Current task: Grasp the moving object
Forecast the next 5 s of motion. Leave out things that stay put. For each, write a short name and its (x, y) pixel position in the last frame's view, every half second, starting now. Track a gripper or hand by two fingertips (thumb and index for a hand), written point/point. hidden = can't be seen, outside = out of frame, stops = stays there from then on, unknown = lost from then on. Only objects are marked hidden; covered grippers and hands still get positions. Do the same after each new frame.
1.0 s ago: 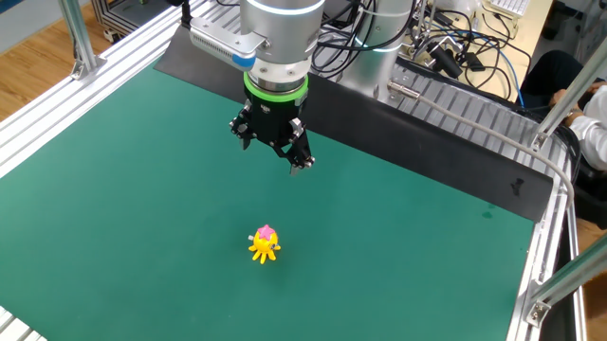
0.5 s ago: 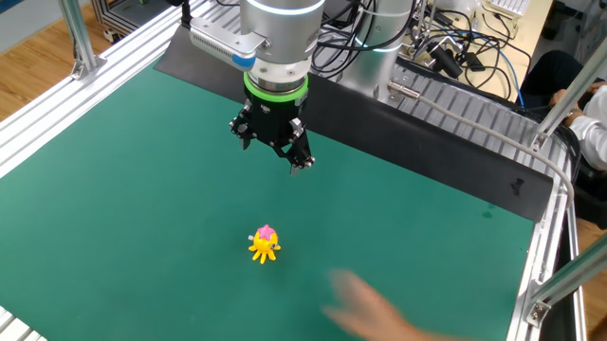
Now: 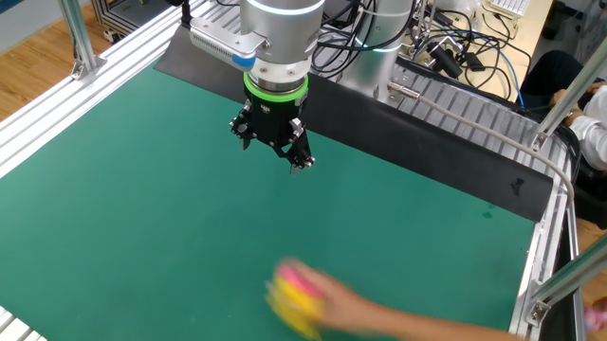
yellow toy octopus with pink star: (296, 301) (343, 336) hidden hidden hidden hidden hidden hidden hidden hidden hidden
yellow toy turtle with blue flippers: hidden (353, 302) (275, 246) (270, 240) (268, 236) (267, 232) (267, 230) (266, 226) stops
human hand on the left: (307, 317)/(283, 265) (349, 339)/(333, 323) outside outside outside outside outside outside outside outside outside
human hand on the right: outside (375, 281)/(345, 278) (290, 211)/(265, 228) outside outside outside outside outside outside outside outside
gripper: (293, 173)/(246, 149) (295, 175)/(255, 152) (289, 172)/(270, 160) (288, 171)/(278, 165) (298, 188)/(279, 175) (301, 201)/(266, 179) (306, 209)/(262, 183) (302, 222)/(263, 198) (298, 227)/(265, 208) (293, 227)/(259, 209) (287, 228)/(253, 211)

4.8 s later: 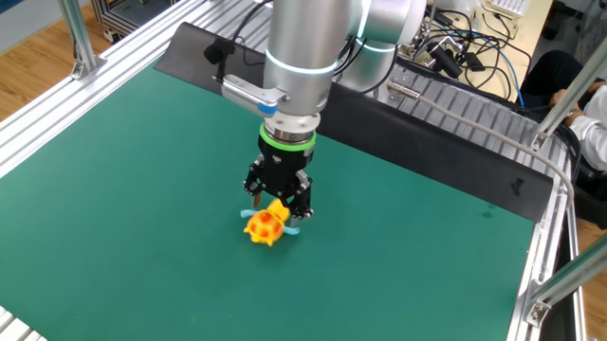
yellow toy turtle with blue flippers: (268, 224) (267, 221) (270, 221) (273, 221) (276, 221) (279, 220) (280, 219) (280, 222) (276, 207) (278, 204) (279, 201)
gripper: (289, 226)/(255, 208) (288, 228)/(254, 211) (287, 230)/(254, 214) (284, 228)/(260, 216) (289, 230)/(265, 217) (295, 234)/(264, 216) (293, 229)/(268, 215) (293, 226)/(267, 212) (288, 219)/(262, 204) (291, 217)/(265, 202) (292, 212)/(266, 197)

